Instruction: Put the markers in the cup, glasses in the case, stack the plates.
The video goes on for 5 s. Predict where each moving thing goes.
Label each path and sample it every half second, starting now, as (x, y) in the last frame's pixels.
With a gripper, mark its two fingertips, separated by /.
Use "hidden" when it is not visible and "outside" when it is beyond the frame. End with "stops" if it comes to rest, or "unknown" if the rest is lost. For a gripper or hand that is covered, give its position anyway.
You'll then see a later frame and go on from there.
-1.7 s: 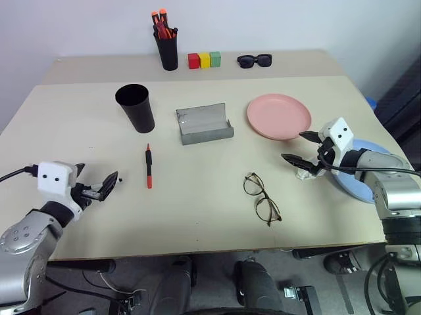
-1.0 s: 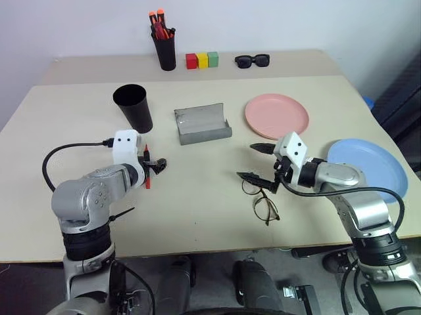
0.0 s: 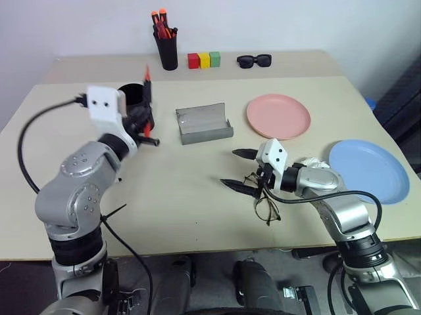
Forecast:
red and black marker: (147, 101) (111, 50) (122, 60) (122, 64) (135, 84) (141, 106) (136, 111) stops
left gripper: (144, 103)/(149, 105) (110, 57)/(116, 57) (120, 65)/(126, 65) (121, 69)/(127, 69) (111, 74)/(132, 72) (99, 81)/(126, 78) (58, 124)/(93, 114) (72, 186)/(103, 168) (81, 195)/(104, 175) (86, 193)/(101, 177) (90, 189)/(96, 182)
right gripper: (232, 152)/(220, 180) (220, 145)/(209, 174) (222, 125)/(204, 151) (221, 120)/(201, 145) (220, 120)/(201, 145) (220, 121)/(201, 147) (223, 123)/(206, 150) (220, 126)/(205, 154) (222, 132)/(206, 159) stops

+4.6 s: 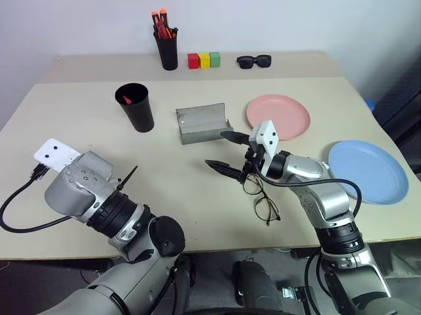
white marker with black cap: (99, 185) hidden hidden hidden (118, 71) hidden (139, 107) stops
grey glasses case: (205, 124) (205, 124) (205, 124) (205, 124) (205, 124) (205, 124) (205, 124) (205, 124) (205, 125) (201, 151) (200, 165)
left gripper: (87, 192)/(100, 177) (91, 188)/(94, 184) (87, 167)/(92, 163) (92, 114)/(97, 112) (109, 81)/(115, 80) (107, 70)/(134, 68) (155, 60)/(187, 58) (187, 121)/(210, 135) (197, 133)/(207, 144) (191, 163)/(196, 170) (197, 170)/(201, 190)
right gripper: (220, 133)/(205, 161) (219, 133)/(204, 160) (219, 133)/(204, 160) (222, 122)/(205, 148) (227, 109)/(207, 134) (227, 105)/(206, 129) (231, 108)/(210, 131) (256, 145)/(245, 176) (261, 152)/(249, 183) (263, 157)/(250, 185) (274, 174)/(260, 196)

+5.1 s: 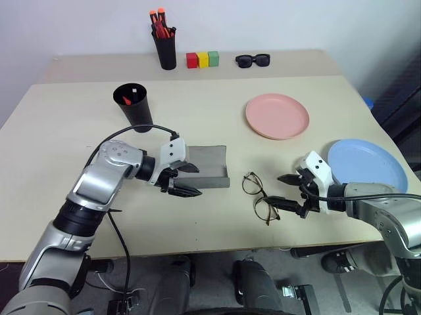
grey glasses case: (199, 167) (199, 167) (199, 167) (199, 167) (199, 168) (199, 169) (199, 169) (199, 173) (199, 179) stops
round thin-framed eyeglasses: (262, 198) (262, 198) (263, 195) (230, 168) (198, 166) (198, 175) (198, 175) (198, 175) hidden hidden hidden
pink plate: (279, 117) (279, 117) (279, 117) (279, 117) (279, 117) (279, 117) (279, 117) (279, 117) (280, 115) (283, 110) (306, 123)
left gripper: (199, 171)/(203, 194) (186, 184)/(191, 208) (182, 194)/(190, 217) (160, 179)/(174, 198) (145, 173)/(162, 188) (155, 157)/(166, 168) (183, 136)/(186, 139) (197, 153)/(199, 156) (194, 173)/(196, 177) (201, 175)/(203, 178) (219, 178)/(221, 182)
right gripper: (276, 179)/(262, 199) (273, 182)/(259, 198) (265, 189)/(264, 193) (233, 163)/(231, 167) (199, 155)/(198, 166) (204, 153)/(201, 175) (224, 148)/(216, 172) (255, 143)/(242, 165) (267, 133)/(255, 149) (270, 128)/(266, 135) (297, 135)/(288, 146)

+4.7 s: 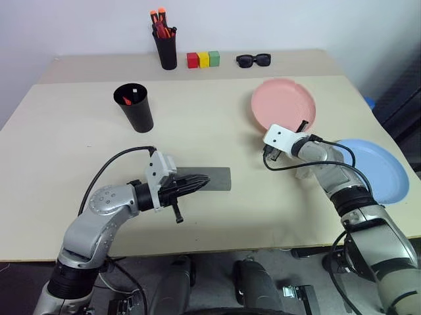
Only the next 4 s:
pink plate: (283, 107) (321, 134) (359, 160) (377, 171) stops
crumpled white tissue: (313, 169) (315, 170) (316, 170) (318, 171) (317, 171) (338, 165) (352, 168) hidden hidden
left gripper: (209, 176)/(210, 179) (226, 180)/(227, 184) (244, 185)/(244, 188) (245, 192)/(246, 196) (244, 192)/(245, 196) (248, 190)/(249, 194) (250, 187)/(251, 191) (248, 186)/(249, 190) (170, 151)/(172, 154)
right gripper: (270, 126)/(268, 131) (315, 140)/(302, 156) (359, 155)/(336, 180) (334, 157)/(313, 184) (315, 172)/(310, 175) (345, 146)/(342, 150) (364, 152)/(361, 156) (365, 152)/(361, 155) (320, 128)/(301, 147)

